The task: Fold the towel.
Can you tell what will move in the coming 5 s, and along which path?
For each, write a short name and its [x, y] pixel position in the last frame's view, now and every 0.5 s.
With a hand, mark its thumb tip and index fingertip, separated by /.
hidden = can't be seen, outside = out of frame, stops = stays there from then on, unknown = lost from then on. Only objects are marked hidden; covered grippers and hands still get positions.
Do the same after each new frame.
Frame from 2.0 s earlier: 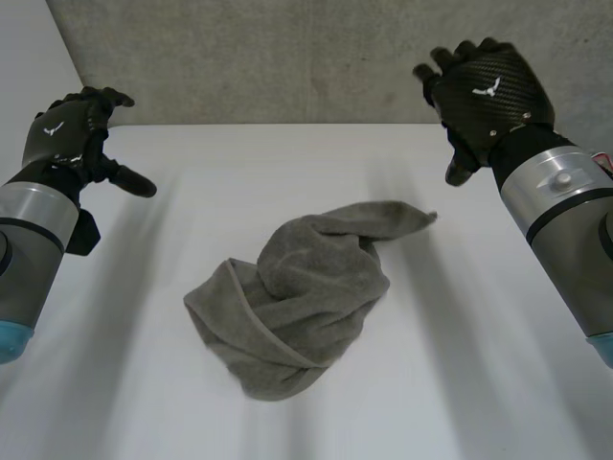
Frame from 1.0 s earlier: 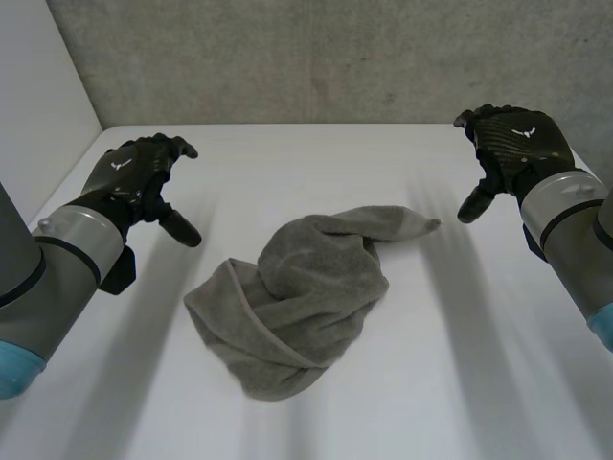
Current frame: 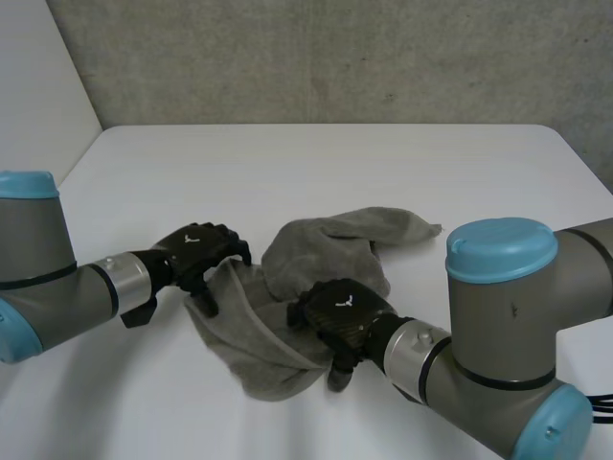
grey towel: [300, 294] [310, 283] [334, 302] [352, 315] [356, 314] [356, 311] [356, 311] [356, 312] [354, 310] [356, 303] [338, 282]
left black robot hand: [213, 312]/[247, 262] [215, 284]/[232, 268] [243, 287]/[261, 258] [276, 306]/[301, 261] [294, 325]/[319, 288] [294, 319]/[312, 304] [288, 319]/[306, 302] [286, 327]/[307, 298] [283, 301]/[292, 295] [252, 243]/[262, 238] [248, 223]/[259, 210]
right black robot hand: [336, 385]/[292, 323] [340, 313]/[306, 267] [394, 312]/[347, 252] [455, 343]/[407, 271] [468, 342]/[430, 278] [456, 311]/[426, 267] [456, 308]/[425, 265] [458, 320]/[424, 271] [436, 284]/[417, 264] [443, 225]/[432, 213] [443, 201]/[430, 187]

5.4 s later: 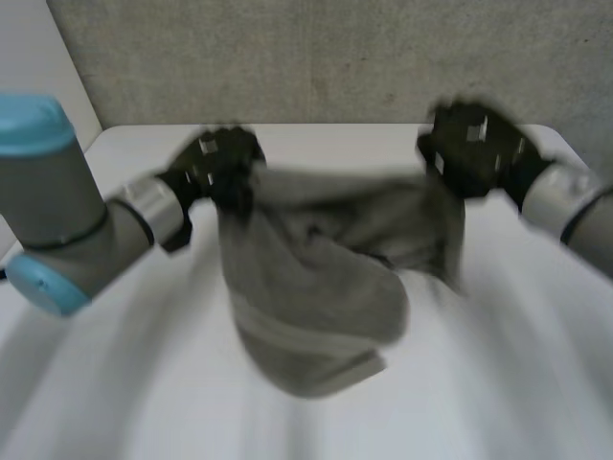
grey towel: [324, 264] [308, 234] [314, 264] [303, 259] [299, 242] [302, 224] [304, 207] [303, 217] [301, 235] [299, 250] [308, 253]
left black robot hand: [244, 207]/[257, 188] [232, 266]/[245, 251] [224, 286]/[235, 263] [218, 274]/[225, 250] [204, 265]/[211, 245] [200, 249]/[208, 227] [195, 233]/[206, 209] [202, 255]/[213, 234] [211, 286]/[224, 270] [216, 306]/[230, 294] [181, 275]/[194, 257]
right black robot hand: [443, 182]/[428, 167] [418, 220]/[396, 204] [424, 316]/[391, 237] [406, 304]/[383, 246] [424, 238]/[414, 218] [424, 223]/[411, 204] [424, 208]/[408, 190] [426, 226]/[408, 208] [428, 252]/[409, 235] [433, 272]/[413, 255] [454, 283]/[434, 266]

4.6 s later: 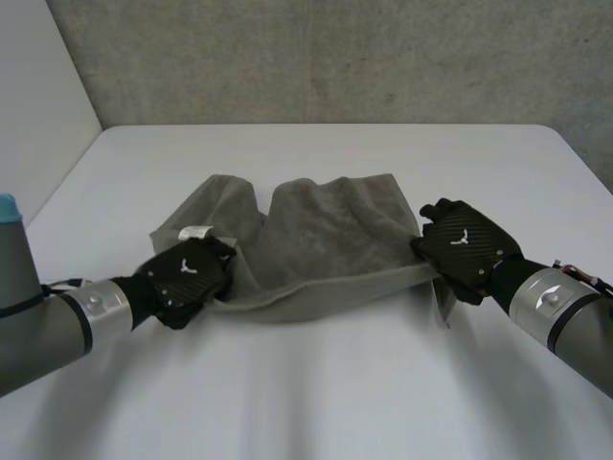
grey towel: [300, 249] [307, 253] [308, 261] [318, 275] [306, 276] [294, 256] [292, 257] [292, 264] [292, 266] [292, 266] [313, 266]
left black robot hand: [213, 298]/[227, 286] [166, 266]/[178, 243] [127, 254]/[136, 222] [140, 296]/[152, 268] [148, 263]/[158, 233] [160, 234]/[170, 209] [167, 237]/[181, 201] [171, 248]/[193, 198] [171, 241]/[193, 177] [171, 247]/[187, 183] [168, 244]/[181, 178]
right black robot hand: [437, 269]/[417, 252] [463, 277]/[442, 258] [494, 261]/[468, 239] [501, 270]/[476, 250] [471, 236]/[450, 219] [437, 201]/[418, 186] [432, 200]/[406, 174] [435, 206]/[399, 167] [452, 197]/[411, 129] [467, 282]/[432, 233] [436, 277]/[405, 242]

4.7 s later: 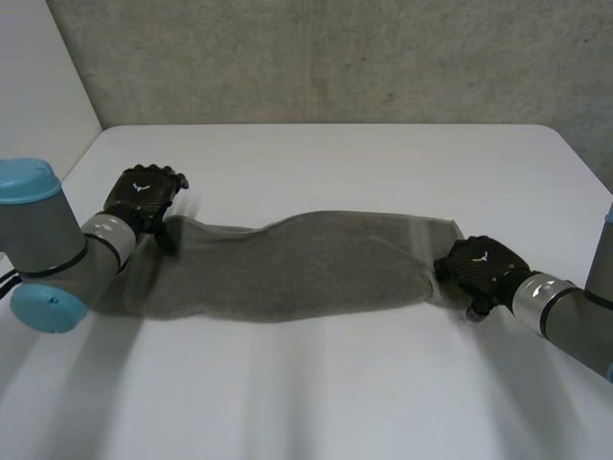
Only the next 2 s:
grey towel: [292, 266] [327, 265] [361, 264] [324, 278] [324, 278]
left black robot hand: [170, 249]/[185, 185] [166, 241]/[179, 173] [161, 233]/[172, 161] [195, 224]/[209, 148] [274, 264]/[289, 190]
right black robot hand: [473, 316]/[440, 275] [412, 251]/[382, 220] [351, 186]/[325, 165] [355, 259]/[296, 191] [441, 338]/[407, 286]

